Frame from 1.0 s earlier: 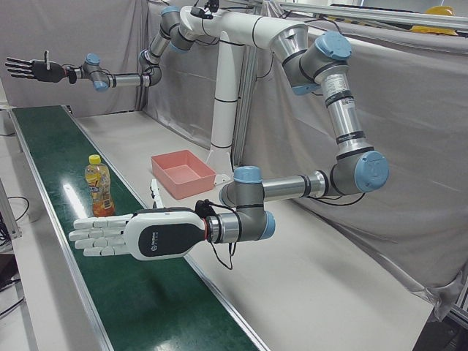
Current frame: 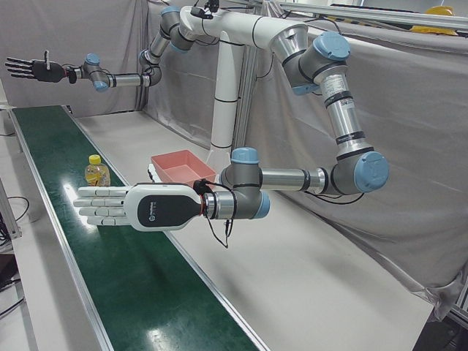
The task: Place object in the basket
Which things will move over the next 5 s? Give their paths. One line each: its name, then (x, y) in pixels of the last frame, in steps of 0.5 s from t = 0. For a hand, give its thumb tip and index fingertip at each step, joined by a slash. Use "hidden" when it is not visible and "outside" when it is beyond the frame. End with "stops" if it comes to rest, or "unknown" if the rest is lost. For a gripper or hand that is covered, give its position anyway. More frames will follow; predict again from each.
yellow-capped drink bottle: (99, 188) (99, 188) (99, 188) (99, 188) (100, 188) (102, 189) (104, 189) (120, 176) (139, 161) (156, 148) (165, 146)
right robot hand: (151, 165)/(78, 191) (141, 163)/(75, 186) (134, 161)/(71, 181) (126, 161)/(64, 180) (116, 165)/(57, 183) (113, 166)/(69, 180) (111, 167)/(80, 176) (126, 157)/(100, 164) (144, 144)/(122, 150) (160, 133)/(142, 138) (169, 132)/(152, 136)

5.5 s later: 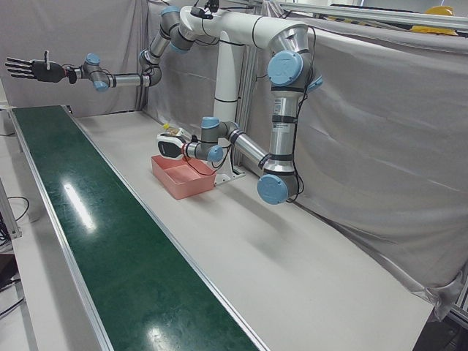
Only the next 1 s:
yellow-capped drink bottle: (175, 144) (179, 162) (182, 175)
right robot hand: (179, 129)/(162, 134) (181, 126)/(150, 137) (183, 123)/(142, 139)

